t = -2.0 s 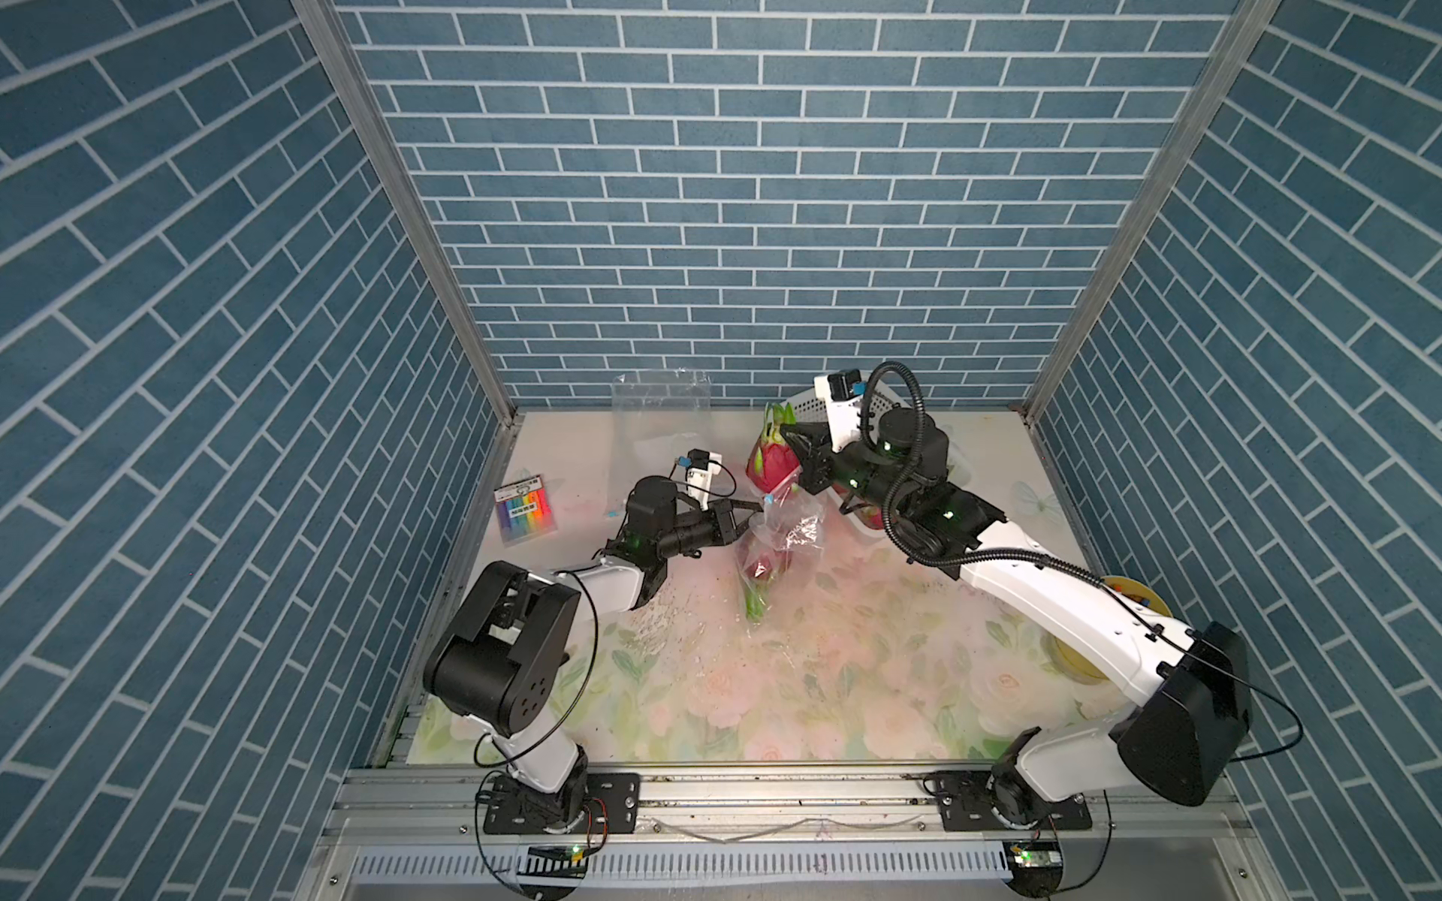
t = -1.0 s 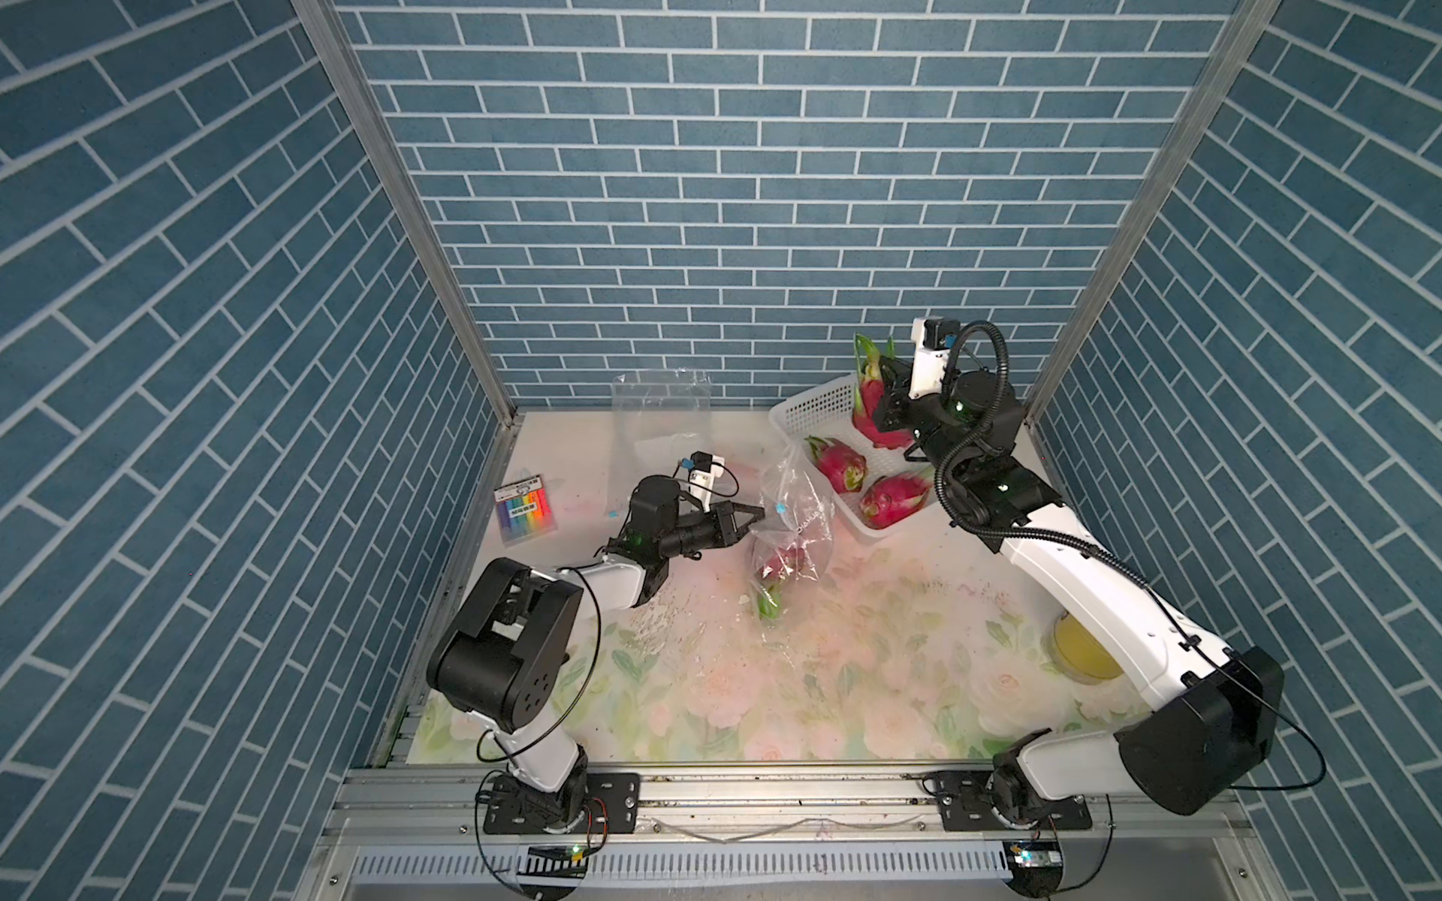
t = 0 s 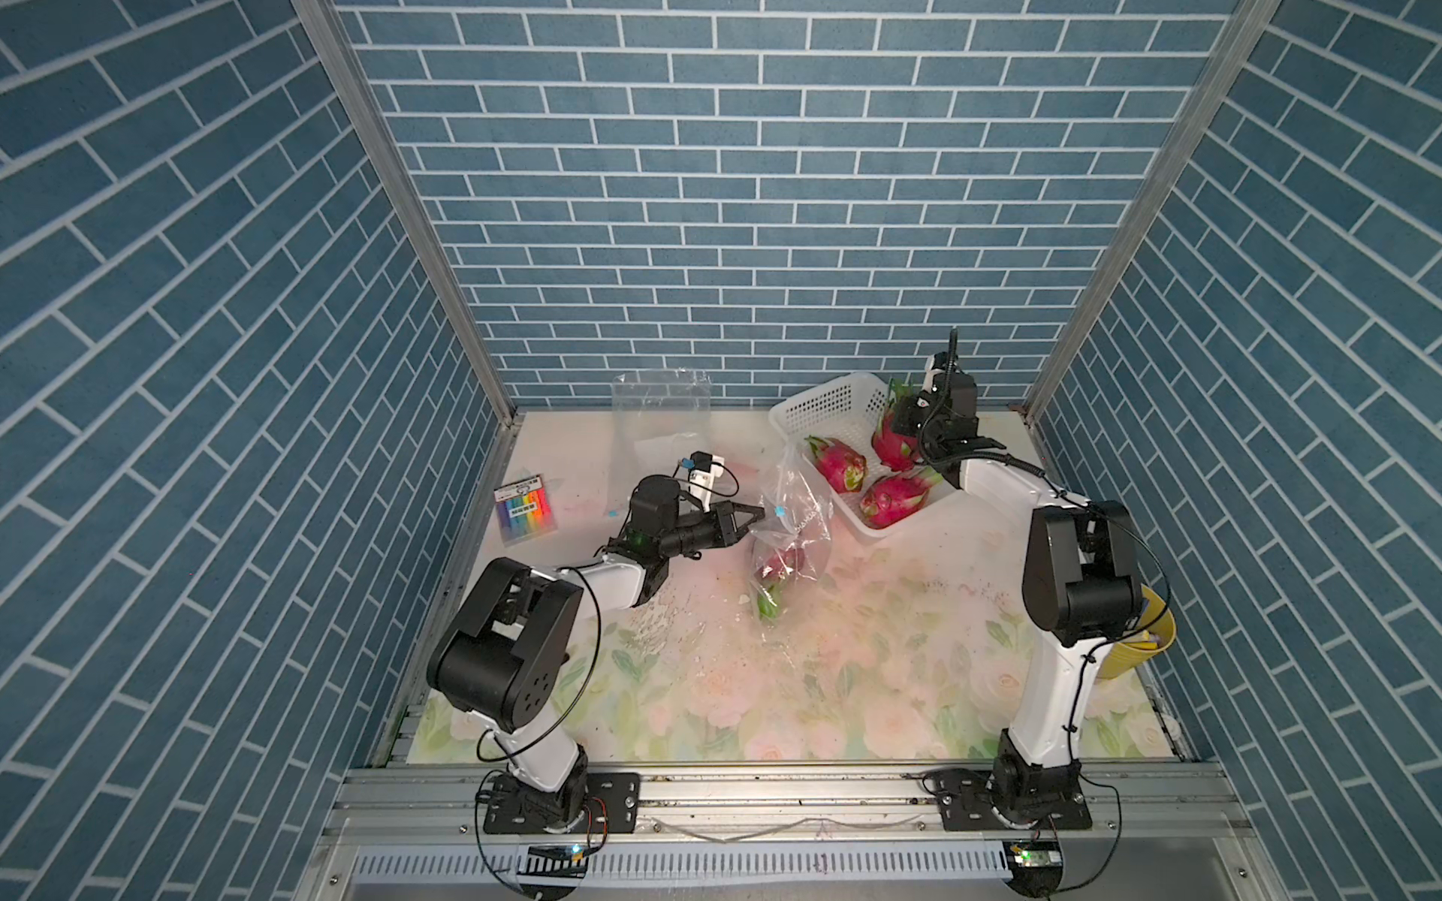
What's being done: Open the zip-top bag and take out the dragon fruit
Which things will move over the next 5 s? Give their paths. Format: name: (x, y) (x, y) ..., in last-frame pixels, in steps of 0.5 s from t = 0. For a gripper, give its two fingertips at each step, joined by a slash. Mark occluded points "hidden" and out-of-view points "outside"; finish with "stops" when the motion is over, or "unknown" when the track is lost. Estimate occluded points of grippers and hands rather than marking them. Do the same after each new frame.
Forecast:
clear zip-top bag with blue slider: (789, 543) (789, 543) (791, 543) (797, 544) (803, 547) (805, 557) (808, 579) (817, 636) (823, 650) (828, 651) (826, 622)
robot's left gripper: (763, 513)/(764, 513) (763, 513)/(764, 513) (764, 507)/(765, 507) (770, 494)/(771, 495) (778, 497)/(779, 497) (784, 500)/(786, 500) (806, 508)/(807, 509) (812, 511)/(813, 511) (830, 570)/(843, 577) (832, 634)/(861, 661) (848, 624)/(848, 624)
robot's right gripper: (901, 401)/(902, 402) (880, 405)/(905, 413) (907, 366)/(931, 375) (825, 427)/(837, 428) (827, 464)/(828, 465) (850, 521)/(850, 521) (848, 525)/(848, 525) (865, 564)/(865, 564) (895, 577)/(897, 577) (901, 578)/(917, 583) (907, 580)/(913, 582)

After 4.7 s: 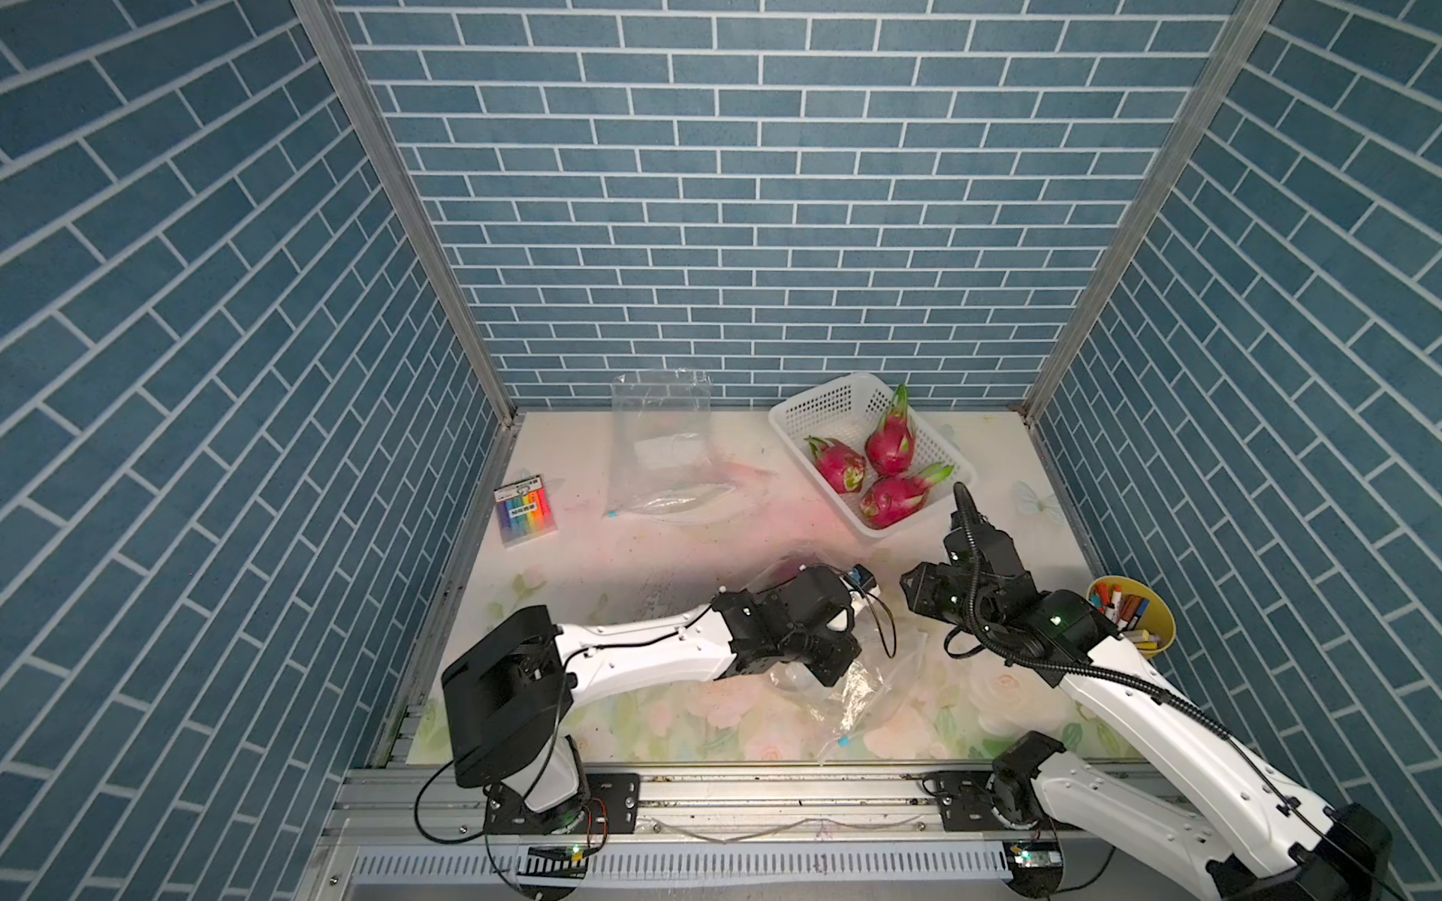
pink dragon fruit: (789, 583) hidden (776, 587) (771, 581) (762, 570) (759, 574) (755, 565) (755, 559) (739, 550) (745, 553) (755, 550)
clear zip-top bag with blue slider: (829, 649) (825, 604) (819, 601) (804, 588) (795, 579) (789, 581) (784, 577) (773, 565) (755, 559) stops
robot's left gripper: (851, 645)/(858, 653) (835, 577)/(836, 577) (849, 569)/(850, 569) (835, 560)/(836, 560) (825, 549)/(825, 549) (824, 546)/(824, 546) (818, 543)/(819, 543) (734, 511)/(756, 510) (715, 535)/(720, 533) (726, 550)/(729, 549) (742, 554)/(745, 553)
robot's right gripper: (903, 579)/(919, 584) (891, 588)/(895, 589) (855, 586)/(856, 587) (821, 575)/(824, 576) (818, 570)/(821, 572) (791, 556)/(795, 558) (795, 558)/(801, 561) (781, 548)/(788, 551) (755, 539)/(777, 548) (744, 529)/(773, 541) (744, 524)/(774, 536)

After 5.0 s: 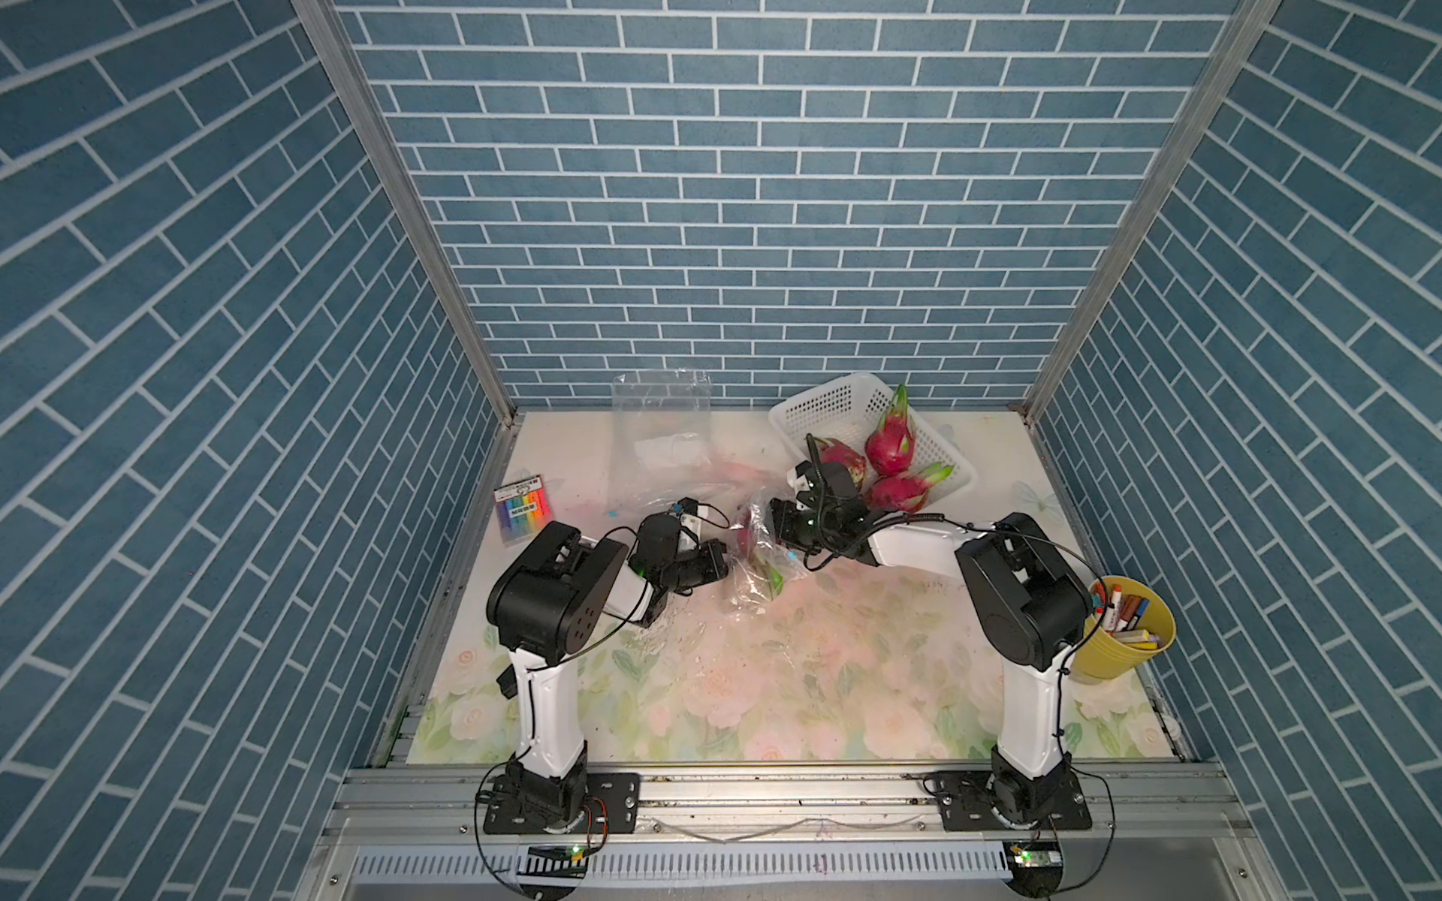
pink dragon fruit: (755, 550) (773, 529) (807, 516) (804, 520) (807, 523) (811, 520) (816, 525) (795, 563) (795, 570) (823, 557) (849, 537)
clear zip-top bag with blue slider: (759, 554) (775, 538) (807, 536) (813, 536) (811, 536) (811, 534) (809, 538) (782, 574) (777, 577) (787, 564) (799, 550)
robot's left gripper: (742, 554)/(745, 553) (730, 526)/(742, 523) (738, 493)/(748, 492) (764, 512)/(771, 509) (756, 496)/(756, 496) (749, 486)/(749, 486) (753, 503)/(753, 503) (737, 537)/(737, 537) (725, 545)/(726, 545) (714, 535)/(714, 535) (719, 526)/(719, 526)
robot's right gripper: (744, 524)/(774, 536) (759, 506)/(788, 512) (797, 504)/(820, 507) (798, 509)/(818, 510) (801, 509)/(822, 509) (808, 509)/(832, 508) (811, 505)/(838, 516) (790, 543)/(819, 556) (789, 552)/(820, 568) (810, 540)/(842, 556) (843, 514)/(876, 527)

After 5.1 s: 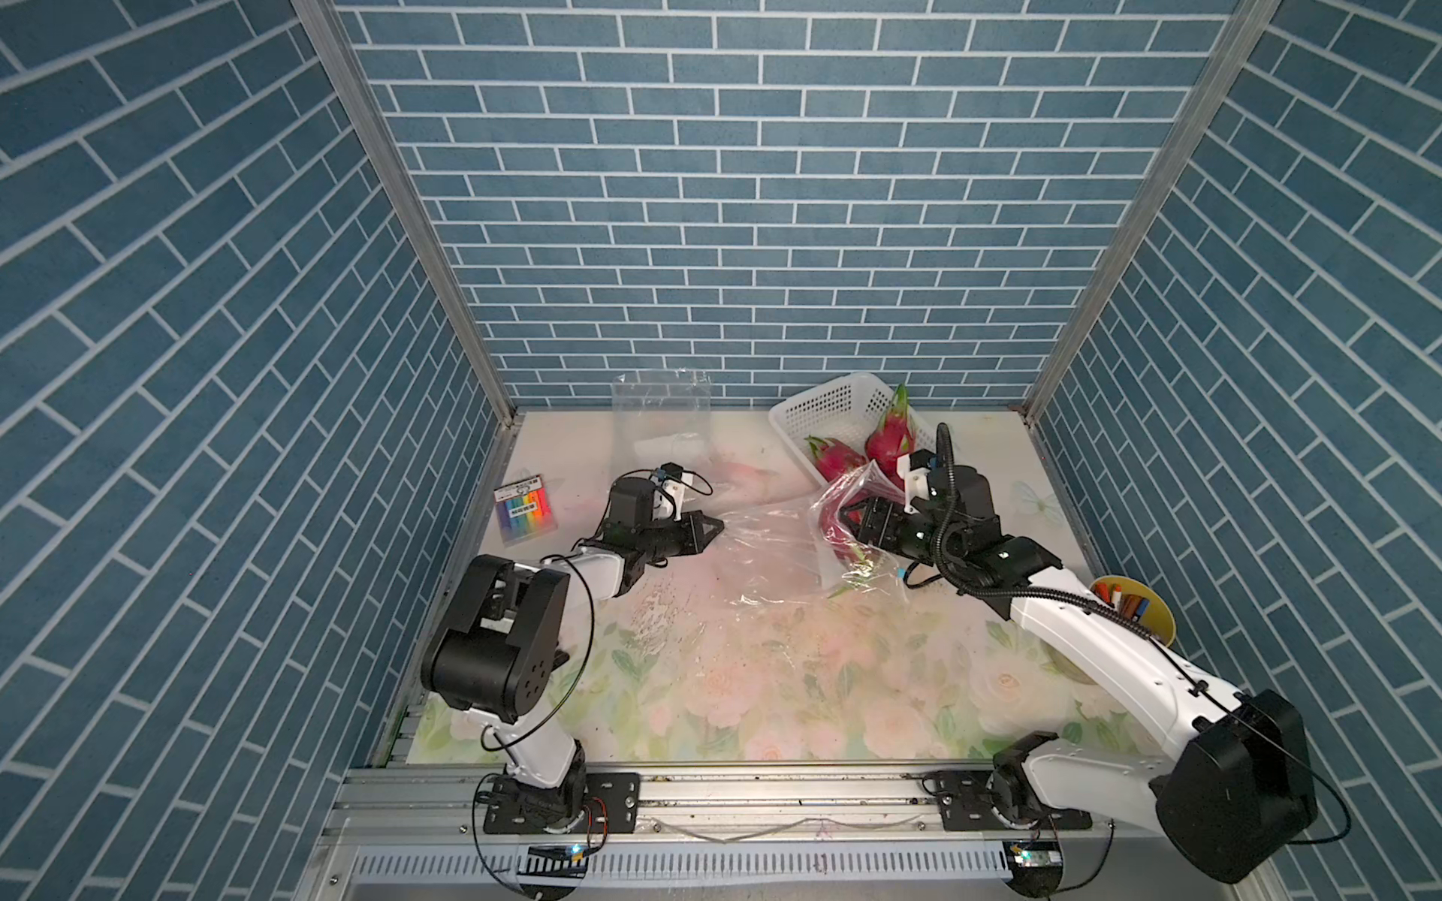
pink dragon fruit: (854, 532) (880, 509) (899, 485) (906, 445) (878, 424) (859, 412) (849, 428) stops
clear zip-top bag with blue slider: (802, 547) (797, 551) (795, 561) (807, 578) (828, 600) (837, 607) (827, 599) (739, 536) (701, 491) stops
robot's left gripper: (719, 525)/(720, 525) (717, 526)/(718, 525) (706, 526)/(706, 526) (710, 532)/(710, 532) (743, 544)/(744, 544) (751, 548)/(751, 548) (740, 539)/(740, 539) (665, 477)/(665, 477) (622, 434)/(634, 432) (570, 447)/(625, 435) (550, 532)/(607, 526)
robot's right gripper: (845, 510)/(878, 523) (865, 500)/(900, 511) (889, 486)/(926, 499) (892, 431)/(932, 444) (866, 407)/(903, 418) (842, 399)/(878, 410) (841, 406)/(884, 419) (891, 434)/(942, 445) (933, 516)/(991, 529) (970, 537)/(1030, 550) (962, 540)/(1019, 548)

